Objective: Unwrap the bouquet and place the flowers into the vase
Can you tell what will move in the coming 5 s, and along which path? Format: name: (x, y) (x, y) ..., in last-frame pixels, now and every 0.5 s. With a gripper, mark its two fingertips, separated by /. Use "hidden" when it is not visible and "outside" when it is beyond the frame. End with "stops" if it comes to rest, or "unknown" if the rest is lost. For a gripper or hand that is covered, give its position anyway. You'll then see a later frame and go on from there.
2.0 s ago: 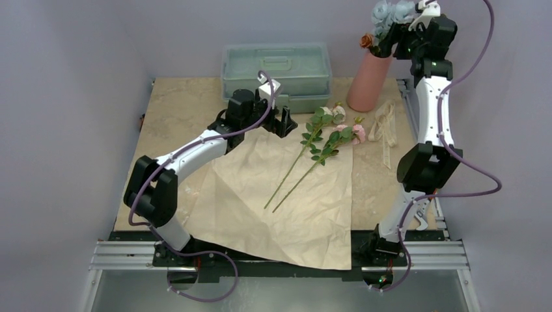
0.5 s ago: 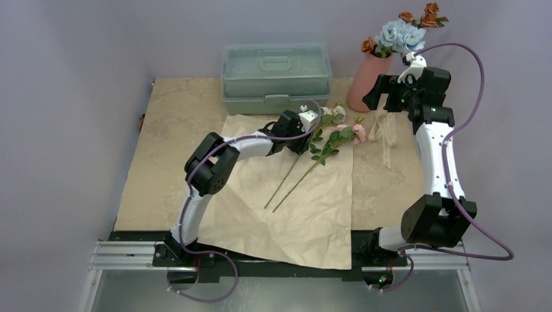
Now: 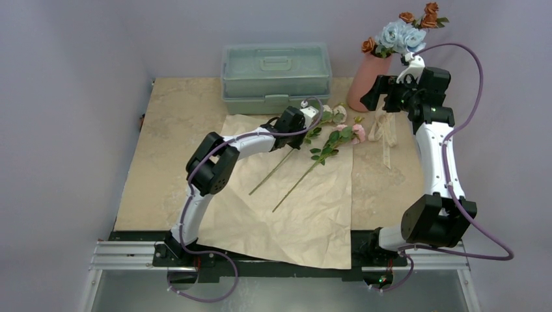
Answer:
cream rose stem: (307, 139) (318, 114) (327, 93) (335, 93) (358, 78) (398, 49) (428, 24) (433, 15) (433, 12) (427, 15) (418, 20)
robot's left gripper: (302, 141)/(302, 141) (314, 114)/(314, 114) (318, 107)/(318, 107) (325, 115)/(325, 115) (315, 108)/(324, 127) (303, 106)/(313, 123) (303, 108)/(313, 125) (302, 111)/(312, 128) (302, 112)/(312, 129) stops
robot's right gripper: (362, 98)/(384, 98) (356, 94)/(374, 94) (350, 87)/(360, 90) (342, 88)/(344, 88) (352, 78)/(352, 78) (403, 34)/(403, 34) outside outside outside outside outside

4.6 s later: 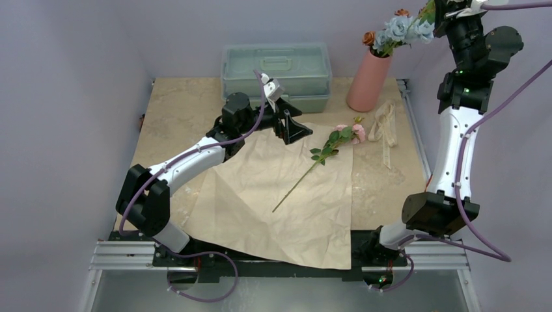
cream rose stem: (425, 16) (416, 21) (407, 26) (400, 30) (397, 32) (394, 33) (389, 37) stops
light blue flower stem: (398, 39) (393, 38) (388, 38) (384, 38) (382, 38) (384, 39) (400, 30) stops
robot's left gripper: (302, 113)/(312, 130) (302, 116)/(312, 132) (302, 116)/(312, 132) (300, 118)/(311, 133) (299, 122)/(310, 137) (294, 126)/(308, 139) (293, 128)/(307, 140) (298, 133)/(311, 147) (309, 146)/(319, 156) (313, 158)/(318, 165) (313, 157)/(313, 157)
robot's right gripper: outside (424, 4)/(424, 4) (409, 20)/(409, 20) (402, 26)/(402, 26) (395, 32)/(395, 32) (392, 33)/(397, 32) (384, 46)/(402, 44) (380, 57)/(404, 53) (377, 77)/(401, 74) (371, 95)/(394, 94) (367, 95)/(388, 94)

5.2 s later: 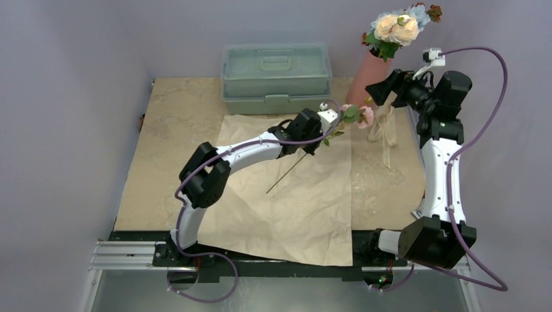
pink rose stem: (330, 134) (322, 79) (344, 81) (348, 88) (384, 72) (454, 39) (472, 13) (470, 3) (459, 5) (447, 9) (433, 14)
robot's left gripper: (318, 145)/(318, 145) (309, 104)/(309, 104) (323, 112)/(323, 112) (331, 123)/(331, 123) (316, 110)/(325, 130) (296, 103)/(312, 120) (295, 101)/(311, 118) (294, 102)/(310, 119) (292, 103)/(308, 119) stops
robot's right gripper: (368, 86)/(389, 84) (362, 81)/(374, 79) (342, 94)/(349, 89) (345, 92)/(345, 92) (376, 81)/(376, 81) (450, 40)/(450, 40) outside outside outside outside outside

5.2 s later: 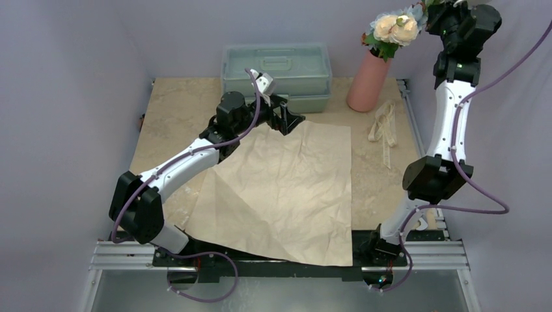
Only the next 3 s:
pink rose stem: (426, 16) (415, 22) (407, 27) (406, 30) (406, 33) stops
robot's left gripper: (287, 101)/(304, 116) (285, 102)/(302, 116) (282, 101)/(299, 115) (278, 99)/(295, 112) (268, 104)/(285, 114) (245, 107)/(263, 115) (195, 114)/(215, 118)
robot's right gripper: (434, 4)/(434, 4) (413, 24)/(413, 24) (400, 36)/(400, 36) (391, 43)/(398, 44) (389, 47)/(402, 49) (381, 71)/(403, 76) (350, 99)/(373, 97)

